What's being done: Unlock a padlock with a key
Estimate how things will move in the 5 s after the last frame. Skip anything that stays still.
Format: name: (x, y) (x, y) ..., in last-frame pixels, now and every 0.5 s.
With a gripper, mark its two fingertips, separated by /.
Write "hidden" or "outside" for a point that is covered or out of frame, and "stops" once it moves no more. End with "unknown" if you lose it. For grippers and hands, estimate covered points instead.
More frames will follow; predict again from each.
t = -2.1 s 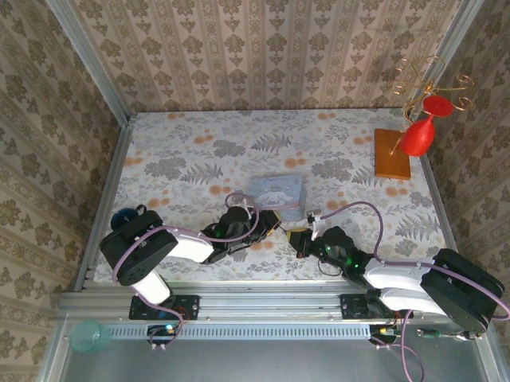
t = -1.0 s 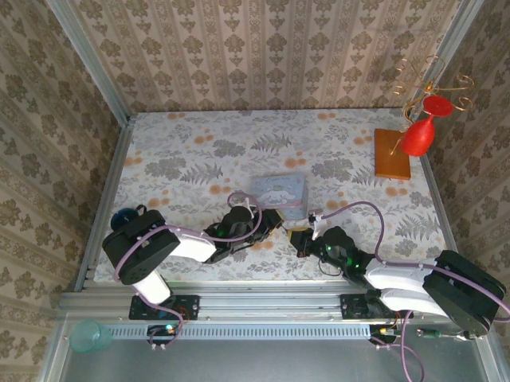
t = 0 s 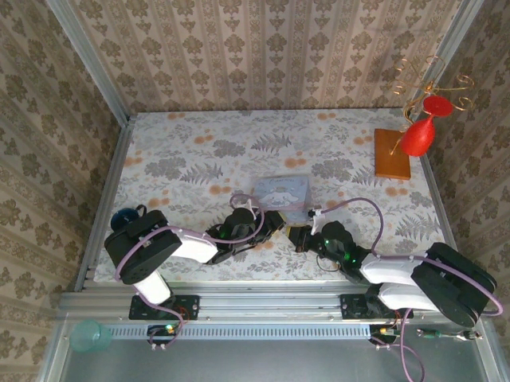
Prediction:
small black padlock with key: (284, 226) (279, 228) (272, 227) (274, 227) (270, 229) (272, 229) hidden hidden hidden hidden hidden
robot's left gripper: (283, 222)/(286, 218) (278, 227)/(282, 223) (268, 228)/(273, 224) (270, 222)/(270, 222) (261, 220)/(262, 219) (260, 226)/(269, 225) (267, 228)/(277, 226) (271, 222)/(284, 220) (273, 216)/(289, 216) (274, 216)/(288, 216) (274, 219)/(281, 219)
robot's right gripper: (286, 228)/(287, 228) (282, 231)/(288, 230) (277, 244)/(283, 239) (272, 235)/(278, 231) (275, 235)/(282, 232) (274, 239)/(281, 236) (276, 237)/(283, 234) (285, 230)/(293, 228) (293, 224)/(302, 222) (296, 229)/(305, 227) (290, 236)/(298, 234)

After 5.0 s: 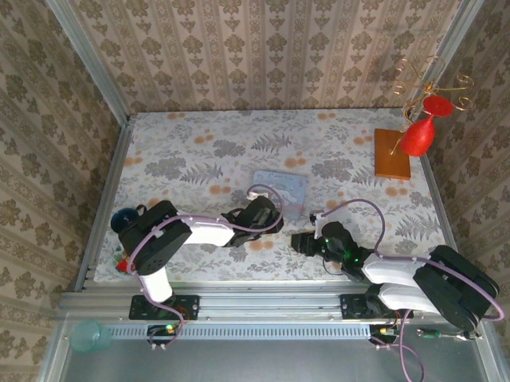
light blue tin box: (279, 194) (277, 198) (277, 197) (276, 197) (269, 195) (270, 195) (269, 197) stops
small black padlock with key: hidden hidden hidden hidden (270, 203) (270, 204) (267, 207) hidden (265, 230) stops
robot's left gripper: (274, 219)/(281, 218) (271, 219)/(277, 217) (272, 218)/(277, 215) (272, 217)/(276, 213) (276, 210)/(278, 207) (271, 210)/(273, 209) (266, 223)/(269, 222) (261, 233)/(272, 230) (236, 214)/(252, 212) (225, 208)/(243, 207) (225, 205)/(243, 204)
robot's right gripper: (290, 236)/(298, 234) (277, 233)/(283, 232) (271, 228)/(273, 228) (272, 224)/(272, 224) (276, 214)/(276, 214) (278, 214)/(281, 216) (288, 223)/(296, 225) (287, 227)/(296, 228) (272, 234)/(281, 233) (263, 233)/(272, 232) (268, 232)/(270, 232)

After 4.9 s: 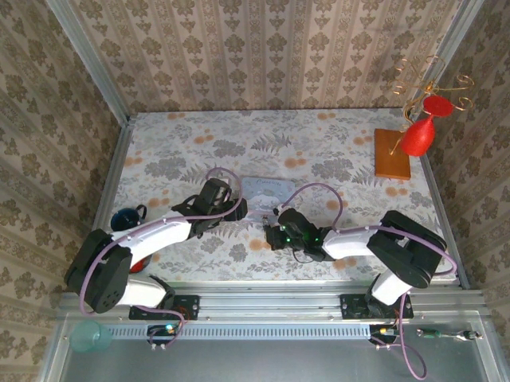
light blue tin box: (268, 200) (268, 202) (265, 203) (260, 204) stops
robot's left gripper: (225, 206)/(243, 204) (224, 210)/(241, 209) (238, 227)/(252, 228) (259, 227)/(268, 228) (265, 224)/(271, 224) (265, 223)/(269, 222) (265, 223)/(265, 223) (259, 224)/(259, 224) stops
robot's right gripper: (267, 233)/(268, 233) (270, 236)/(271, 236) (269, 235)/(270, 234) (264, 234)/(265, 234) (264, 233)/(265, 233) (264, 232)/(265, 232) (265, 231)/(270, 231) (263, 234)/(269, 232) (256, 249)/(262, 243) (254, 243)/(260, 238) (260, 236)/(260, 236)

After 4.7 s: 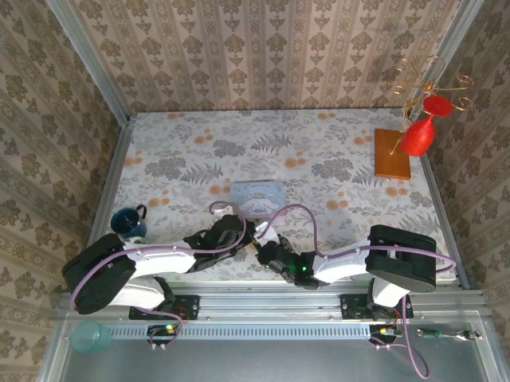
light blue tin box: (258, 203) (257, 202) (257, 201) (256, 201) (256, 201) (256, 200) (257, 199) (258, 197) (261, 194) (265, 189) (266, 186)
small black padlock with key: hidden hidden (257, 230) (258, 230) (258, 230) (260, 229) (263, 227) (266, 226) (273, 220) (278, 212) (280, 207)
robot's left gripper: (257, 226)/(257, 226) (258, 227)/(258, 227) (255, 227)/(255, 227) (258, 229)/(259, 228) (234, 221)/(246, 217) (218, 201)/(234, 198) (222, 207)/(238, 205) (228, 209)/(244, 208) (234, 228)/(249, 226) (234, 221)/(251, 219) (237, 200)/(256, 197)
robot's right gripper: (257, 238)/(261, 235) (261, 237)/(262, 237) (265, 239)/(270, 237) (266, 238)/(274, 235) (264, 233)/(272, 230) (257, 235)/(265, 232) (259, 234)/(263, 232) (265, 232)/(267, 232) (271, 223)/(273, 223) (277, 214)/(279, 215) (278, 209)/(279, 210)

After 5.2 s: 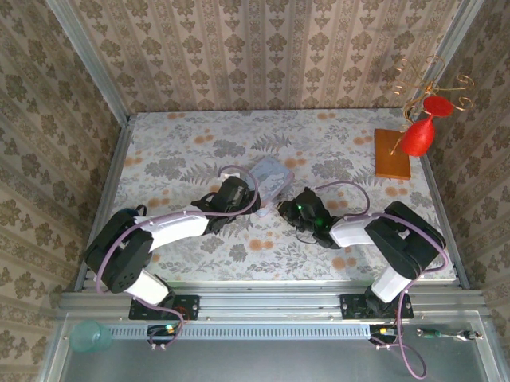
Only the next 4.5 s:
small black padlock with key: (281, 206) (280, 198) hidden hidden hidden hidden hidden hidden hidden (304, 213)
robot's left gripper: (237, 199)/(255, 196) (238, 198)/(256, 195) (240, 198)/(258, 194) (242, 197)/(259, 194) (244, 197)/(262, 193) (245, 196)/(262, 193) (244, 197)/(262, 193) (212, 197)/(235, 194) (154, 198)/(184, 192) (149, 203)/(178, 203)
robot's right gripper: (281, 207)/(282, 208) (279, 199)/(280, 200) (286, 201)/(287, 202) (288, 199)/(290, 200) (286, 195)/(287, 196) (291, 196)/(294, 197) (292, 196)/(296, 197) (298, 217)/(310, 220) (322, 194)/(348, 195) (340, 183)/(369, 183)

